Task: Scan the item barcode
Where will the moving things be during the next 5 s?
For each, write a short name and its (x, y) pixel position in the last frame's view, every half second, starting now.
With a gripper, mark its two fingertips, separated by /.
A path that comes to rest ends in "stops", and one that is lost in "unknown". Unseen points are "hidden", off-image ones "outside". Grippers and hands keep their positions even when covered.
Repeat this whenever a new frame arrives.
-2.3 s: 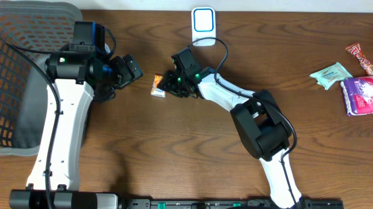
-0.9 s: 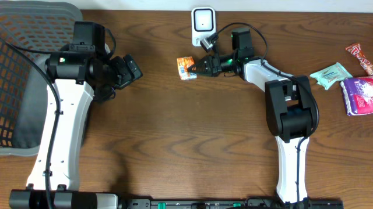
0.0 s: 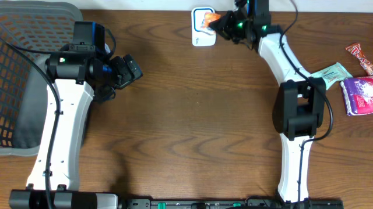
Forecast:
small orange packet: (210, 21) hidden hidden hidden (329, 65) (339, 89) (324, 98) (318, 102) (318, 102) (325, 103) (332, 103)
right gripper: (210, 27)/(211, 23) (197, 20)/(201, 17) (203, 29)/(207, 26) (245, 37)/(251, 34) (321, 60)/(330, 58) (338, 73)/(347, 72) (337, 59)/(348, 56) (322, 66)/(335, 66) (296, 87)/(312, 92) (302, 97)/(317, 104) (313, 95)/(327, 103)

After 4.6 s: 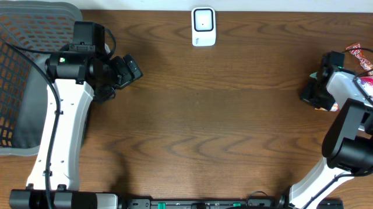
right gripper: (305, 99)/(320, 106) (315, 95)/(329, 103) (295, 113)/(304, 109) (276, 132)/(278, 115) (269, 140)/(269, 119) (261, 135)/(272, 120) (254, 119)/(285, 116) (255, 121)/(287, 117) (259, 121)/(292, 116) (262, 121)/(295, 116) (262, 120)/(295, 116)

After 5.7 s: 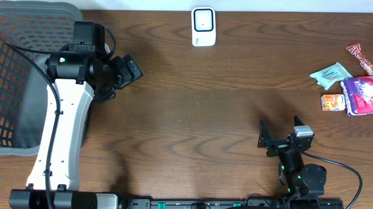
left gripper: (118, 59)/(128, 56) (118, 59)/(128, 57) (111, 74)/(121, 71) (116, 100)/(126, 97) (112, 121)/(133, 120) (104, 122)/(134, 122) (102, 114)/(134, 116) (102, 116)/(135, 118) stops

